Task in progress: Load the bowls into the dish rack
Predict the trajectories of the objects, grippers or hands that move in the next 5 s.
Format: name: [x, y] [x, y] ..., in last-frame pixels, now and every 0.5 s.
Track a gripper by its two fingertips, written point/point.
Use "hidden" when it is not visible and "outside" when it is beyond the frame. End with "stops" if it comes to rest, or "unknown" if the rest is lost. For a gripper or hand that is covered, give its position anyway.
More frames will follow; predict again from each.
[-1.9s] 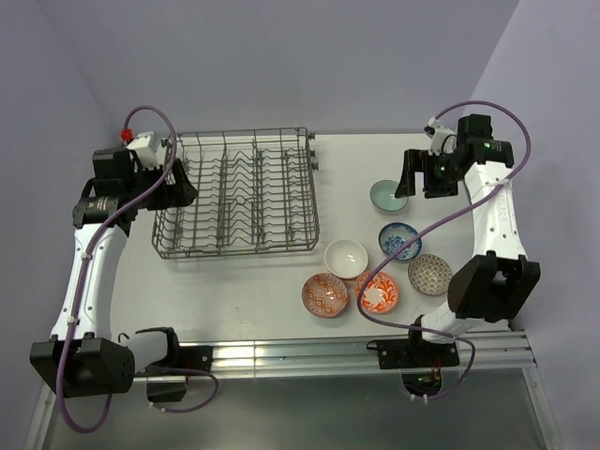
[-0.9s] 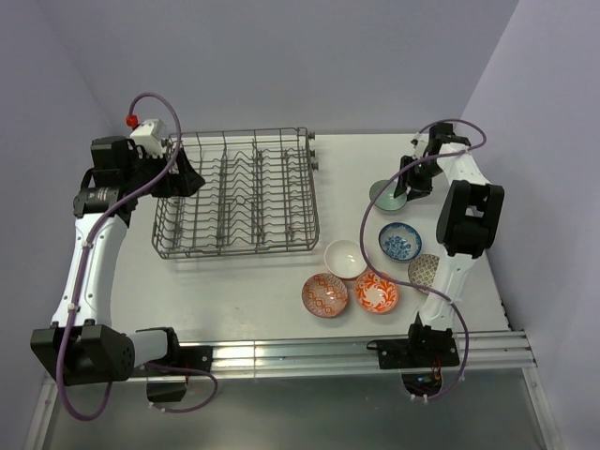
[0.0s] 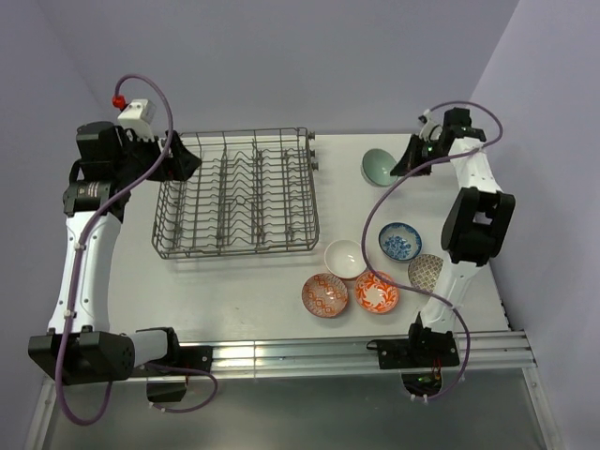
pale green bowl: [380, 167] [324, 147] [290, 165] [282, 173] [276, 179] [274, 181] [273, 184] [255, 182] [211, 152] hidden hidden
robot's left gripper: [169, 157]/[200, 160] [211, 163]/[228, 162] [249, 182]/[259, 178] [258, 191]/[267, 182] [260, 190]/[269, 181] [260, 192]/[269, 183] [260, 194]/[268, 185] [239, 194]/[250, 184] [186, 159]/[206, 161] [172, 144]/[190, 159] [186, 150]/[196, 171]
robot's right gripper: [391, 174]/[391, 174] [336, 149]/[336, 149] [299, 166]/[299, 166] [290, 173]/[290, 173] [284, 179]/[284, 179] [282, 181]/[282, 181] [282, 183]/[282, 183] [272, 190]/[287, 188] [286, 183]/[302, 182] [291, 185]/[307, 182] [293, 186]/[310, 183]

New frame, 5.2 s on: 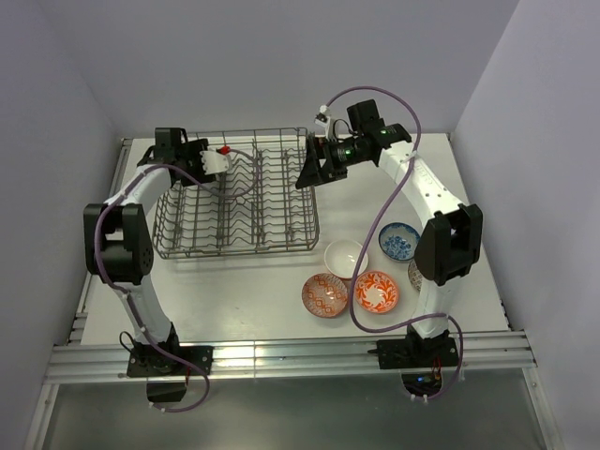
robot's left gripper: [194, 152]/[199, 174] [196, 149]/[199, 170] [198, 155]/[200, 176] [198, 151]/[200, 179] [200, 157]/[199, 186] [193, 125]/[203, 158] [204, 177]/[219, 205] [214, 198]/[226, 224] [216, 202]/[228, 227] stops
robot's right gripper: [297, 186]/[313, 184] [301, 189]/[318, 187] [302, 188]/[319, 187] [302, 188]/[319, 187] [303, 190]/[320, 188] [321, 218]/[335, 206] [319, 263]/[323, 242] [314, 275]/[309, 254] [314, 285]/[306, 264] [319, 293]/[312, 278] [313, 296]/[312, 295]

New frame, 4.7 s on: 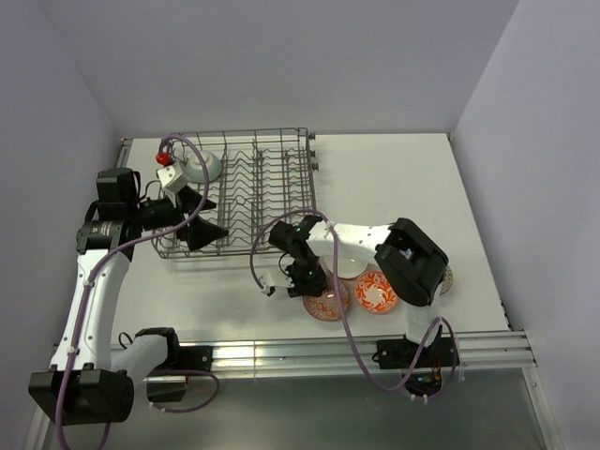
bowl with red patterned inside and blue zigzag outside: [325, 298] [303, 298] [301, 203] [292, 180] [291, 177] [290, 181] [288, 183] [287, 183] [269, 183] [234, 181] [193, 173]
robot's left gripper: [215, 205]/[228, 230] [212, 203]/[227, 226] [214, 182]/[229, 193] [250, 182]/[259, 181] [266, 191]/[274, 180] [266, 189]/[277, 176] [270, 192]/[280, 179] [270, 191]/[278, 181] [258, 192]/[266, 180] [216, 185]/[230, 176] [176, 171]/[197, 173]
robot's right gripper: [317, 296]/[314, 290] [301, 292]/[301, 290] [300, 195]/[300, 194] [290, 182]/[291, 182] [289, 179]/[290, 179] [287, 187]/[288, 187] [286, 188]/[286, 188] [284, 188]/[285, 188] [275, 189]/[282, 191] [277, 188]/[290, 190] [294, 185]/[308, 186]

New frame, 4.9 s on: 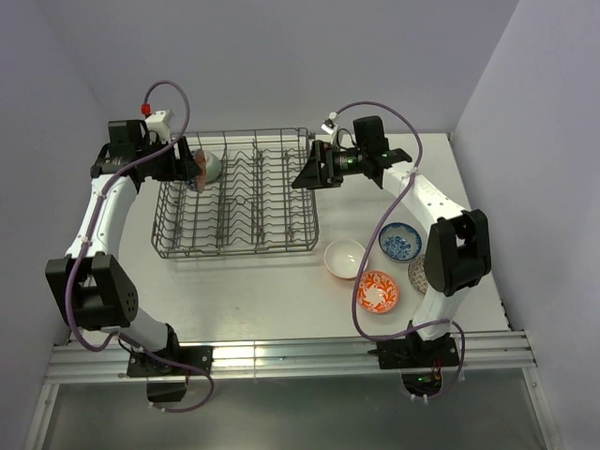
bowl with red patterned inside and blue zigzag outside: [195, 171] [186, 184] [195, 188] hidden hidden [202, 194] stops
robot's left gripper: [180, 171]/[201, 171] [177, 178]/[196, 190] [185, 178]/[202, 195] [188, 178]/[203, 195] [192, 179]/[206, 197] [193, 180]/[206, 198] [193, 180]/[210, 204] [194, 182]/[211, 207] [192, 177]/[210, 201] [188, 163]/[210, 186] [192, 147]/[222, 168]
robot's right gripper: [292, 185]/[306, 187] [296, 188]/[311, 188] [298, 188]/[313, 189] [299, 190]/[314, 191] [299, 190]/[314, 191] [300, 190]/[315, 191] [301, 192]/[316, 192] [301, 193]/[316, 193] [302, 195]/[317, 195] [321, 203]/[337, 198] [381, 254]/[395, 247]

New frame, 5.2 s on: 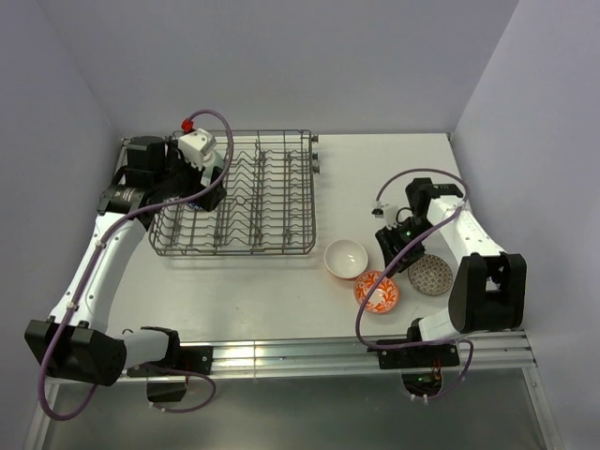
orange and white floral bowl: [376, 292] [376, 292] [375, 291] [369, 285] [361, 254] [313, 184] [291, 186] [282, 191] [281, 193] [264, 191] [213, 191]
robot's left gripper: [198, 174]/[226, 192] [197, 174]/[225, 192] [197, 173]/[225, 190] [197, 174]/[226, 192] [202, 172]/[230, 189] [233, 188]/[250, 191] [256, 197]/[265, 193] [263, 197]/[273, 193] [266, 198]/[274, 195] [254, 200]/[265, 194] [194, 196]/[217, 190]
robot's right gripper: [388, 276]/[398, 271] [386, 275]/[395, 271] [380, 284]/[388, 278] [382, 282]/[382, 282] [368, 231]/[368, 231] [320, 181]/[320, 181] [297, 187]/[297, 187] [289, 192]/[289, 192] [289, 193]/[289, 193] [282, 198]/[293, 195] [295, 194]/[309, 192]

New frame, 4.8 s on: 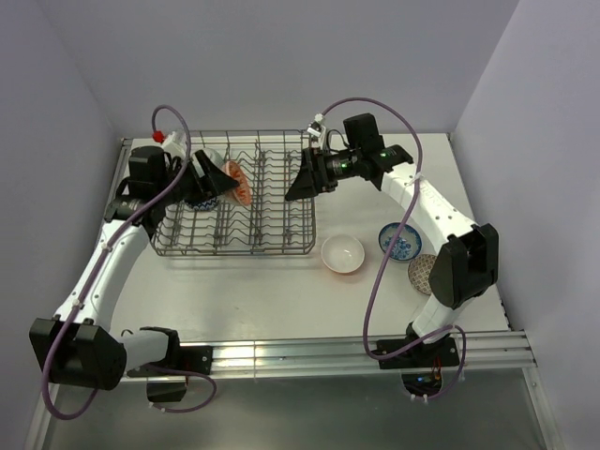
orange and white floral bowl: [234, 184] [185, 202] [182, 216] [188, 220] [193, 225] [196, 226] stops
robot's left gripper: [221, 190]/[238, 183] [168, 204]/[195, 203] [171, 211]/[197, 216] [174, 214]/[199, 221] [181, 218]/[204, 226] [181, 218]/[208, 228] [181, 213]/[212, 224] [181, 197]/[214, 207] [165, 207]/[191, 207] [176, 221]/[199, 218] [182, 222]/[203, 218]
robot's right gripper: [286, 197]/[299, 194] [298, 194]/[312, 191] [300, 195]/[314, 192] [303, 196]/[318, 194] [305, 195]/[319, 193] [305, 195]/[320, 193] [305, 197]/[320, 195] [317, 198]/[333, 194] [326, 204]/[342, 200] [326, 209]/[342, 205] [326, 209]/[342, 205]

